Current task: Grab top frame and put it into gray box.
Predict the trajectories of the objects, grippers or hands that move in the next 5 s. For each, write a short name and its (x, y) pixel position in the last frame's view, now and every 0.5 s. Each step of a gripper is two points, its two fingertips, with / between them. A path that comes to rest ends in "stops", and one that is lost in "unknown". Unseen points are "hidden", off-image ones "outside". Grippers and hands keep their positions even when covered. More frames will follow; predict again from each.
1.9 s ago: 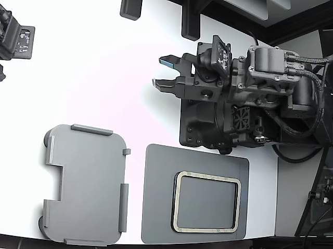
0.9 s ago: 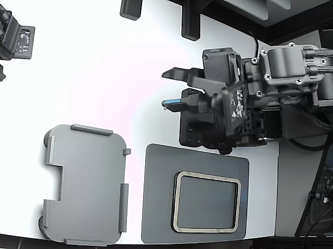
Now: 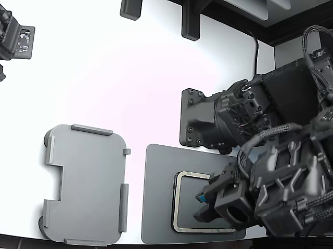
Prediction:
beige rectangular frame: (207, 203) (207, 203) (207, 203) (207, 203) (207, 203) (207, 203) (207, 203) (207, 203) (208, 202) (211, 203) (214, 206)
black robot gripper: (196, 197)/(194, 216) (215, 224)/(212, 244) (221, 227)/(220, 244) (225, 223)/(224, 242) (223, 225)/(221, 243) (220, 224)/(219, 241) (219, 224)/(217, 238) (217, 224)/(216, 237) (217, 226)/(216, 235) (219, 228)/(219, 234) (220, 235)/(220, 239)

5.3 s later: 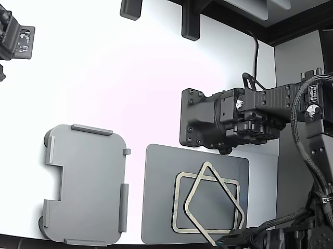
beige rectangular frame: (214, 207) (183, 211) (151, 215) (105, 194) (91, 187) (89, 190) (88, 188) (89, 186) stops
black robot gripper: (215, 242)/(216, 246) (184, 207)/(184, 212) (153, 172)/(151, 179) (129, 160)/(127, 164) (121, 165)/(119, 168) (119, 167)/(117, 172) (119, 165)/(117, 171) (119, 163)/(117, 169) stops

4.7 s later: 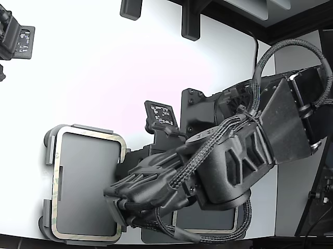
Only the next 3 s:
black robot gripper: (119, 161)/(117, 167) (118, 161)/(116, 168) (116, 161)/(114, 168) (113, 143)/(102, 151) (129, 81)/(114, 94) (149, 61)/(139, 80) (161, 56)/(156, 79)

